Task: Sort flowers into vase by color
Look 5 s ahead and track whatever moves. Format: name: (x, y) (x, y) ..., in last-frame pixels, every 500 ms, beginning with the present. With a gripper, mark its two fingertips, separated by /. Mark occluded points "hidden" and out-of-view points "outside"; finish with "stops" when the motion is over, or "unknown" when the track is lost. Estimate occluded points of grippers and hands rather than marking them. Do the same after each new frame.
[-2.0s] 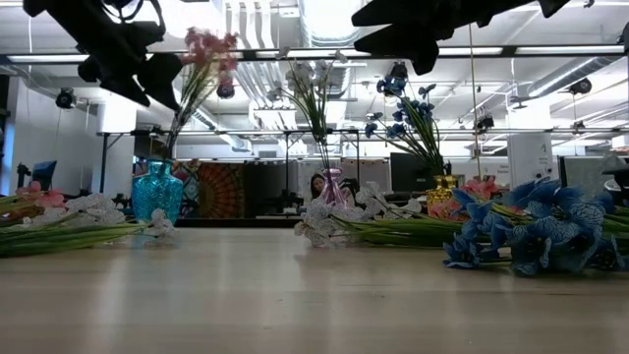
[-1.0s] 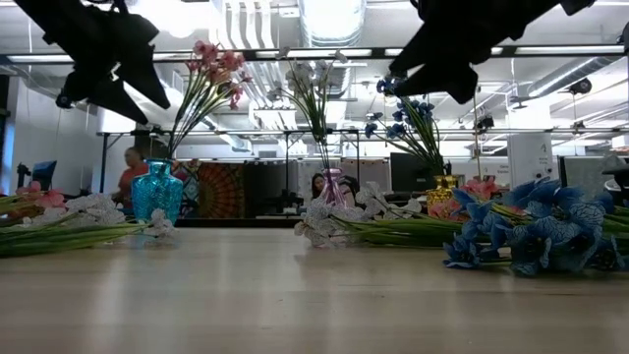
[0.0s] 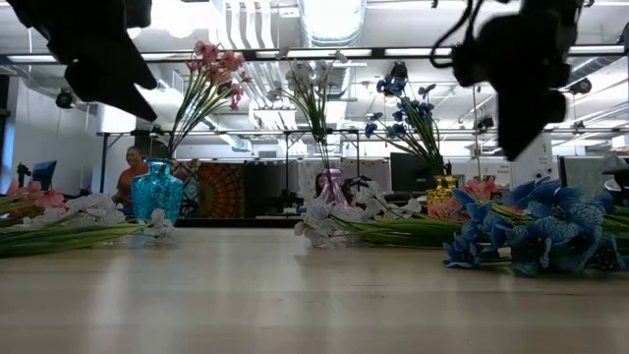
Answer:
blue flower bunch: (543, 228) (543, 228) (543, 228) (543, 228) (543, 230) (541, 221) (508, 99) (446, 33) (388, 28) (398, 39) (431, 55)
robot's left gripper: (155, 116)/(155, 88) (162, 120)/(161, 97) (163, 126)/(161, 107) (167, 126)/(169, 111) (168, 125)/(170, 110) (169, 125)/(171, 109) (169, 125)/(171, 110) (171, 123)/(174, 108) (173, 121)/(177, 107) (174, 120)/(179, 104) (177, 117)/(183, 102)
robot's right gripper: (502, 147)/(509, 159) (538, 146)/(538, 160) outside/(599, 153) outside/(600, 191) outside outside (624, 163)/(621, 164) outside outside (382, 15)/(382, 16) (432, 62)/(432, 62)

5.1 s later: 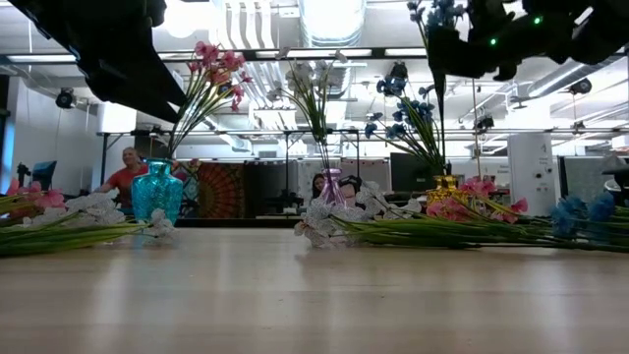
blue flower bunch: (438, 59) (443, 75) (445, 82) (445, 85) (444, 91) (440, 104) (435, 125) stops
robot's left gripper: (177, 117)/(183, 102) (177, 117)/(183, 103) (177, 117)/(183, 103) (177, 117)/(183, 103) (177, 117)/(183, 103) (177, 118)/(183, 103) (177, 118)/(183, 103) (177, 118)/(183, 103) (176, 119)/(184, 101) (144, 137)/(145, 101) (150, 131)/(150, 93)
robot's right gripper: (434, 68)/(434, 68) (441, 83)/(441, 84) (440, 88)/(441, 88) (440, 89)/(443, 90) (438, 89)/(446, 91) (436, 93)/(448, 96) (434, 104)/(450, 108) (431, 113)/(452, 118) (439, 116)/(457, 126) (429, 111)/(440, 129) (450, 130)/(459, 156)

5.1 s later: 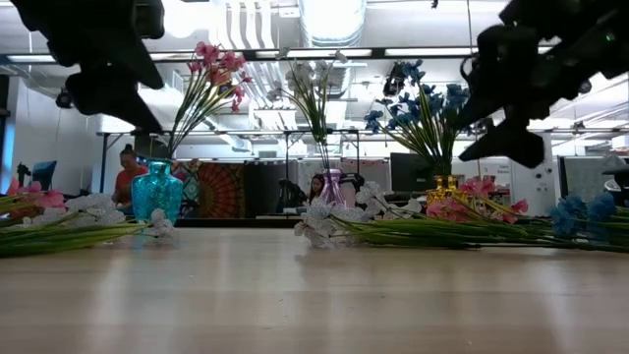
white flower bunch: (395, 223) (395, 223) (395, 223) (395, 223) (394, 214) (376, 115) (343, 40) (329, 33) (333, 47) (334, 59) (329, 65)
robot's left gripper: (158, 126)/(159, 88) (162, 145)/(166, 117) (173, 153)/(179, 134) (191, 136)/(196, 118) (194, 133)/(198, 119) (199, 129)/(203, 113) (221, 102)/(221, 84) (222, 101)/(223, 85) stops
robot's right gripper: (451, 128)/(459, 155) (484, 167)/(484, 181) (494, 214)/(481, 216) (478, 250)/(468, 246) (470, 240)/(469, 240) (424, 155)/(424, 155) (336, 31)/(336, 32) (320, 29)/(320, 29) (329, 61)/(329, 61) (331, 67)/(332, 67) (325, 78)/(326, 78)

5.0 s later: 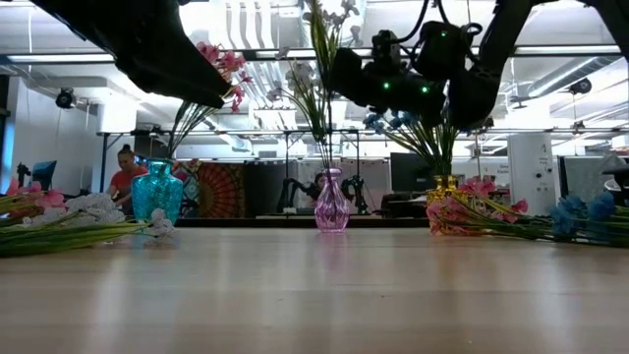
white flower bunch: (329, 65) (325, 68) (320, 72) (318, 76) (315, 85) (315, 93) (315, 99) (316, 104) stops
robot's left gripper: (220, 102)/(225, 90) (220, 102)/(224, 90) (220, 102)/(224, 90) (220, 102)/(224, 90) (220, 102)/(224, 90) (220, 103)/(224, 90) (218, 105)/(223, 93) (207, 115)/(210, 96) (93, 143)/(111, 119) outside outside
robot's right gripper: (325, 78)/(326, 78) (324, 81)/(324, 81) (322, 87)/(323, 87) (321, 90)/(322, 90) (318, 93)/(323, 95) (315, 106)/(325, 109) (321, 112)/(333, 115) (334, 109)/(346, 113) (346, 96)/(357, 102) (351, 89)/(361, 94) (351, 88)/(361, 94)

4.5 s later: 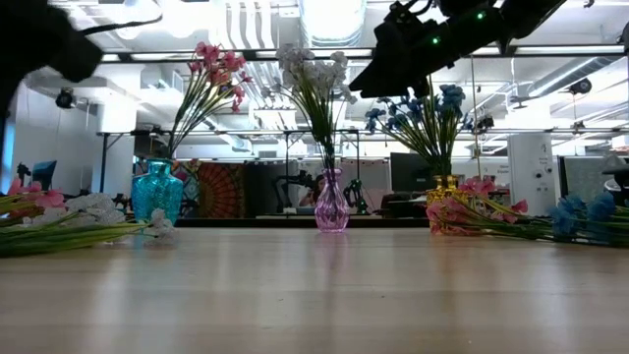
pink flower bunch: (27, 204) (27, 204) (27, 204) (28, 208) (30, 209) (30, 209) (28, 210) (40, 208) (66, 159) (177, 20) (208, 35)
white flower bunch: (77, 229) (77, 229) (77, 229) (77, 229) (77, 229) (77, 229) (77, 229) (92, 230) (99, 230) stops
robot's left gripper: outside outside outside outside outside outside outside outside outside (162, 21)/(162, 21) outside
robot's right gripper: (351, 89)/(361, 94) (351, 88)/(361, 94) (350, 86)/(359, 93) (350, 86)/(359, 92) (350, 86)/(360, 93) (350, 86)/(360, 93) (351, 89)/(360, 95) (353, 94)/(362, 99) (357, 85)/(365, 91) (371, 64)/(376, 73) (375, 67)/(376, 79)

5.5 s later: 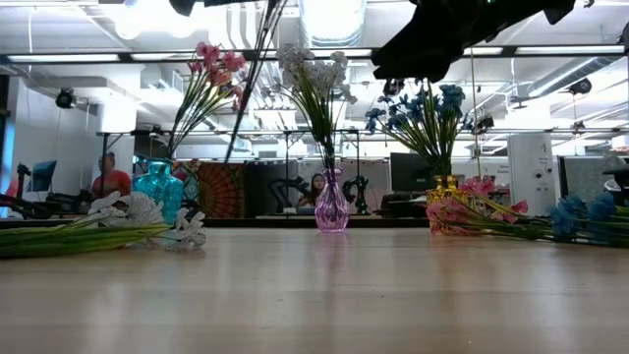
pink flower bunch: (265, 39) (223, 41) (190, 37) (179, 35) (175, 39) (175, 48) (176, 52) (176, 55) (174, 57) (175, 60) (175, 64)
robot's left gripper: outside (216, 21)/(216, 21) (192, 23)/(192, 23) (184, 8)/(184, 8) (177, 14)/(177, 14) (177, 32)/(177, 32) (176, 43)/(176, 43) (176, 43)/(176, 43) (171, 52)/(171, 52) (170, 54)/(178, 56) (159, 67)/(179, 73)

